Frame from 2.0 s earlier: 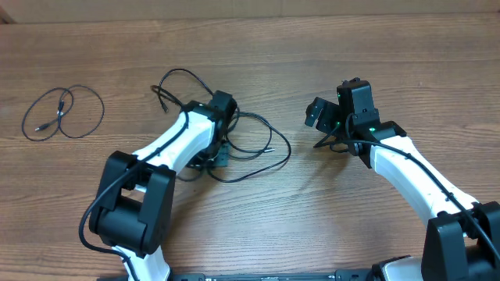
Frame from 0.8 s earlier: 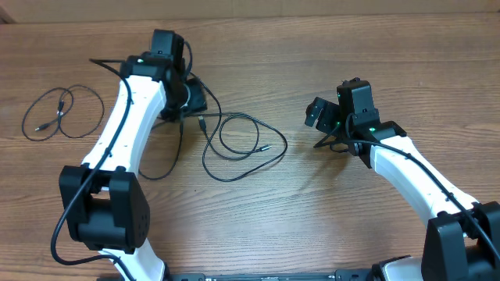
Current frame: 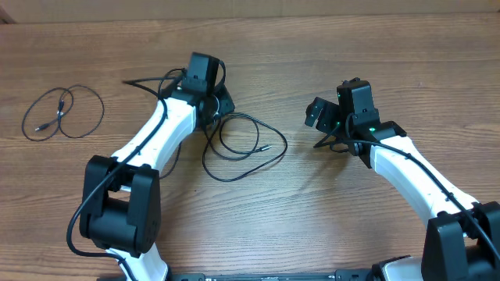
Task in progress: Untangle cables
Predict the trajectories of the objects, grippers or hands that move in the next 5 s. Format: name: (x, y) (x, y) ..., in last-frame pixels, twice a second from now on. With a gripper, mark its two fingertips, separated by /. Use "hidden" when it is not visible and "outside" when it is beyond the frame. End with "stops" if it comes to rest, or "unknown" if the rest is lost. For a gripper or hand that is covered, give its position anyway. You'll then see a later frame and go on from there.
black cable with small plugs: (230, 134) (230, 134) (230, 134) (230, 136) (233, 142) (235, 147) stops
black cable with large USB plug: (199, 139) (199, 139) (199, 139) (200, 140) (202, 145) (203, 152) stops
robot's left gripper: (216, 110)/(228, 104) (217, 106)/(228, 99) (229, 119)/(239, 113) (245, 139)/(259, 131) (263, 169)/(280, 162) (250, 150)/(270, 144) (242, 131)/(250, 128) (231, 131)/(241, 125) (232, 131)/(241, 125) (235, 134)/(246, 127) (240, 131)/(242, 130)

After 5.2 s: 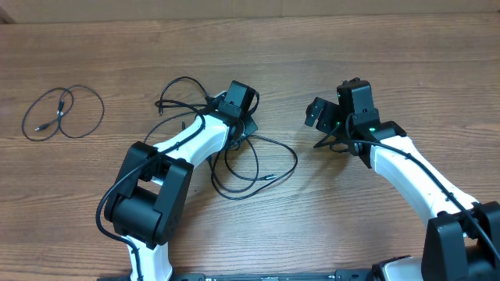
black cable with small plugs: (236, 148) (236, 148) (236, 148) (234, 149) (227, 153) (232, 146) (234, 143) (231, 142) stops
black cable with large USB plug: (202, 152) (201, 152) (200, 152) (198, 153) (192, 151) (193, 125) (186, 107) (151, 101) (109, 117) (121, 139) (130, 143)
robot's left gripper: (240, 131)/(240, 131) (239, 133)/(240, 133) (241, 134)/(241, 134) (240, 136)/(241, 136) (233, 127)/(233, 126) (229, 87)/(229, 86) (220, 73)/(220, 73) (154, 57)/(154, 57) (97, 80)/(97, 79) (120, 139)/(137, 116) (158, 174)/(185, 147)

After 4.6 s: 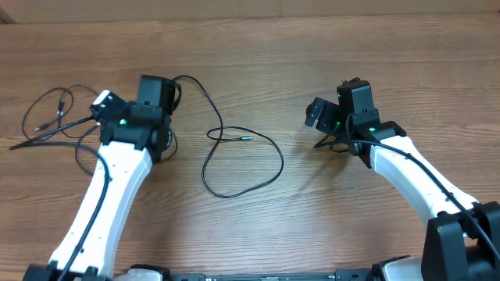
black cable with large USB plug: (125, 142) (131, 143) (135, 143) (136, 142) (136, 141) (135, 140) (135, 140) (134, 141) (132, 143) (126, 142) (121, 142)
robot's left gripper: (122, 151)/(146, 122) (164, 177)/(190, 151) (178, 176)/(202, 151) (179, 174)/(203, 149) (184, 154)/(185, 153) (168, 154)/(168, 153) (155, 170)/(164, 143) (151, 175)/(147, 153) (146, 163)/(146, 163) (128, 166)/(128, 166) (80, 132)/(80, 132)

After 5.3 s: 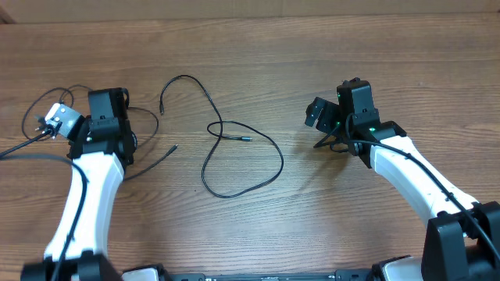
robot's left gripper: (77, 144)/(77, 144) (82, 179)/(91, 164) (121, 153)/(142, 137) (149, 144)/(169, 144) (150, 138)/(170, 137) (154, 142)/(176, 142) (153, 149)/(175, 152) (159, 146)/(184, 155) (146, 153)/(173, 161) (147, 149)/(168, 156) (151, 151)/(176, 158)

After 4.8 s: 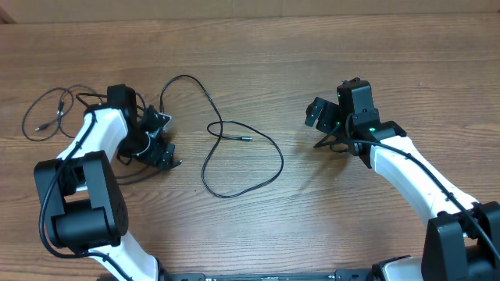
black cable with large USB plug: (125, 150) (125, 149) (124, 148) (124, 147) (123, 147) (123, 147) (123, 147) (145, 145) (177, 146) (206, 147) (210, 150)
robot's left gripper: (148, 155)/(173, 163) (152, 153)/(181, 165) (163, 146)/(174, 151) (162, 138)/(173, 141) (164, 136)/(179, 138) (158, 149)/(159, 149) (167, 144)/(167, 144) (172, 126)/(172, 126) (204, 120)/(204, 120) (202, 112)/(202, 112) (211, 114)/(211, 114)

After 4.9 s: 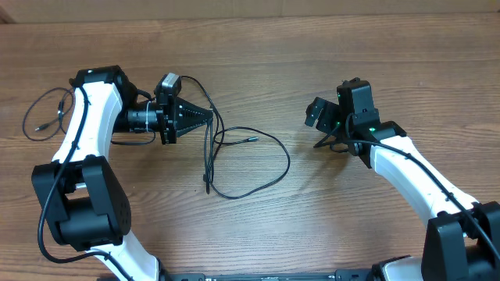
black cable with large USB plug: (210, 150) (209, 148) (150, 149) (91, 149) (41, 150) (41, 149) (40, 148) stops
robot's left gripper: (211, 114)/(211, 114) (210, 112)/(210, 112) (134, 78)/(134, 78) (43, 95)/(43, 94) (6, 132)/(7, 131) (3, 123)/(4, 117) (32, 125)/(41, 89) (25, 130)/(36, 93) outside/(4, 88) (87, 135)/(87, 135) (163, 140)/(163, 139)

